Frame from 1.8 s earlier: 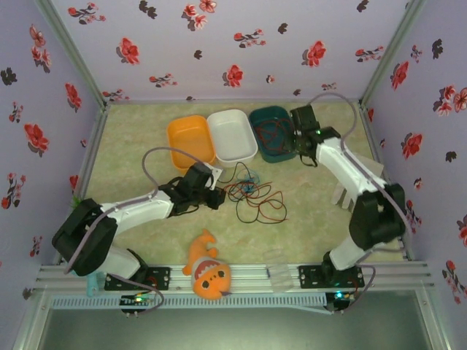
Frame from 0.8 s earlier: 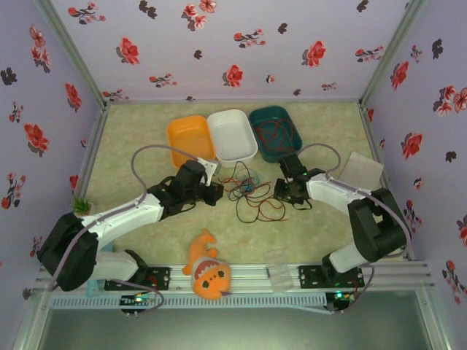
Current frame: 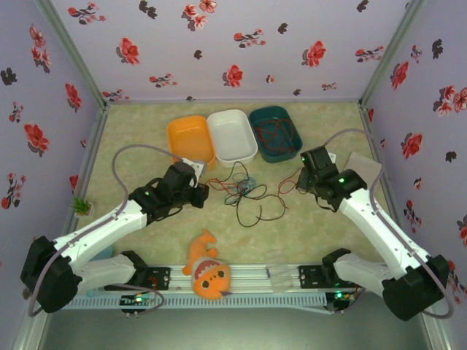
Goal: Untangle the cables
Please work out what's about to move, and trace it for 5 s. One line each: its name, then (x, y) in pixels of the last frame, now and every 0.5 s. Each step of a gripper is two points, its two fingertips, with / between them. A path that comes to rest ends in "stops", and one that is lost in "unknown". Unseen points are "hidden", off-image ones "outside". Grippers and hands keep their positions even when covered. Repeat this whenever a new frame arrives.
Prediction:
red cable: (288, 185) (298, 168) (289, 137) (282, 130) (274, 124) (270, 127) (272, 133) stops
robot's right gripper: (310, 180)/(310, 180) (321, 158)/(321, 158) (313, 126)/(313, 126) (303, 108)/(303, 108) (291, 104)/(291, 104) (284, 111)/(284, 111) (283, 128)/(283, 128) (284, 133)/(290, 134) (284, 130)/(295, 133) (255, 166)/(265, 164) (240, 186)/(249, 181)

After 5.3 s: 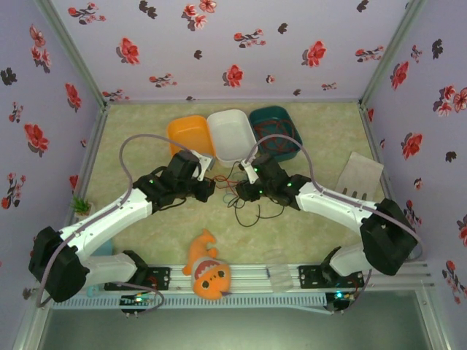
red cable: (227, 182) (233, 173) (239, 164) (244, 155) (250, 144) (255, 134) (272, 122) (274, 129) (274, 133) stops
robot's left gripper: (213, 185)/(213, 185) (213, 183)/(216, 184) (208, 179)/(224, 185) (217, 177)/(233, 187) (227, 177)/(241, 188) (235, 181)/(244, 189) (229, 182)/(242, 190) (220, 176)/(237, 187) stops
robot's right gripper: (239, 189)/(247, 184) (245, 179)/(245, 179) (256, 167)/(256, 167) (259, 157)/(259, 157) (260, 152)/(260, 152) (268, 135)/(268, 135) (293, 112)/(293, 112) (292, 106)/(292, 106) (286, 120)/(287, 120) (281, 130)/(281, 130) (277, 135)/(278, 135)

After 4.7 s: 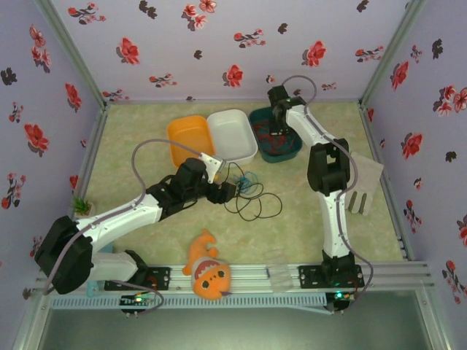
black cable: (250, 196) (250, 196) (250, 196) (250, 196) (250, 196) (250, 196) (250, 196) (250, 196) (250, 196) (247, 196) (231, 196)
thin blue cable: (248, 182) (248, 182) (248, 182) (248, 182) (248, 182) (248, 182) (248, 182) (248, 182) (247, 183) (247, 183) (259, 184)
robot's left gripper: (218, 178)/(235, 186) (219, 178)/(235, 185) (222, 176)/(238, 184) (223, 178)/(237, 184) (224, 180)/(236, 185) (224, 175)/(239, 181) (220, 185)/(235, 191) (221, 194)/(231, 197) (224, 196)/(227, 197) (220, 196)/(221, 196) (199, 194)/(199, 194)
robot's right gripper: (282, 133)/(282, 133) (274, 135)/(280, 135) (278, 125)/(290, 126) (279, 135)/(297, 137) (279, 156)/(306, 161) (279, 169)/(305, 176) (267, 177)/(291, 180) (248, 172)/(262, 173) (247, 174)/(255, 175) (254, 174)/(254, 174) (279, 174)/(279, 174)

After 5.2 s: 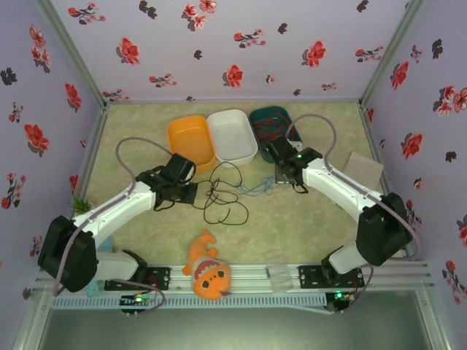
thin blue cable: (259, 187) (264, 183) (269, 179) (263, 162) (260, 159) (258, 157) (255, 155) (252, 149) (249, 147) (208, 160) (196, 141)
thin blue cable: (267, 184) (272, 180) (272, 175) (267, 156) (265, 153) (263, 152) (261, 149) (267, 146) (288, 150) (309, 169) (320, 163)
robot's left gripper: (189, 193)/(189, 193) (179, 191)/(185, 192) (185, 174)/(198, 176) (226, 177)/(236, 183) (232, 161)/(245, 169) (240, 159)/(250, 165) (247, 158)/(253, 161) (236, 147)/(236, 147) (187, 149)/(187, 149) (157, 154)/(157, 154) (127, 133)/(127, 133)
robot's right gripper: (292, 174)/(292, 174) (297, 168)/(297, 168) (285, 160)/(285, 160) (280, 148)/(280, 148) (277, 143)/(277, 143) (274, 141)/(274, 141) (271, 138)/(271, 138) (285, 139)/(285, 139) (325, 149)/(325, 149) (344, 154)/(344, 154) (359, 161)/(359, 162)

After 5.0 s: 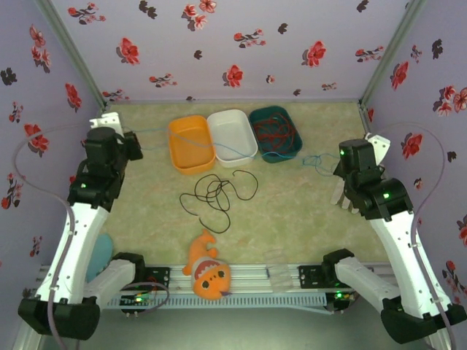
thin blue cable: (196, 141) (131, 133) (144, 101) (180, 73) (204, 78) (213, 80) (226, 94) (231, 111) (235, 128) (233, 135) (231, 138)
thin blue cable: (320, 163) (347, 174) (334, 176) (323, 170) (317, 165) (316, 164) (315, 164) (315, 165) stops
robot's left gripper: (127, 134)/(128, 134) (97, 112)/(97, 111) (116, 75)/(117, 75) (169, 46)/(170, 46) (187, 41)/(187, 41) (206, 51)/(207, 52) (215, 71)/(216, 71) (223, 97)/(224, 97) (232, 106)/(232, 106) (225, 115)/(225, 115) (222, 126)/(222, 126)
robot's right gripper: (358, 161)/(358, 161) (372, 167)/(372, 167) (357, 164)/(357, 164) (343, 158)/(343, 158) (340, 155)/(340, 155) (338, 155)/(338, 155) (335, 156)/(335, 156) (336, 157)/(336, 157) stops

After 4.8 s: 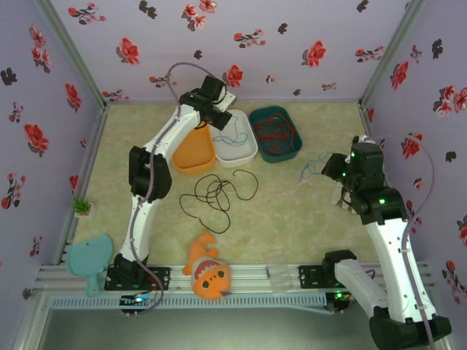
thin blue cable: (313, 167) (312, 168) (306, 166) (284, 162) (269, 163) (264, 163) (264, 161) (263, 156) (268, 153) (222, 152) (207, 139)
robot's left gripper: (222, 121)/(222, 121) (219, 127)/(225, 130) (210, 112)/(224, 118) (237, 166)/(245, 173) (239, 170)/(250, 178) (245, 173)/(257, 183) (249, 175)/(254, 178) (241, 168)/(242, 168) (218, 152)/(218, 152) (197, 144)/(197, 144) (188, 122)/(189, 122)
robot's right gripper: (334, 159)/(334, 159) (333, 159)/(333, 159) (325, 157)/(325, 157) (304, 153)/(304, 153) (283, 155)/(283, 155) (279, 154)/(279, 154) (277, 153)/(277, 153) (292, 151)/(292, 151) (322, 156)/(322, 156) (335, 156)/(340, 158) (334, 154)/(351, 161)

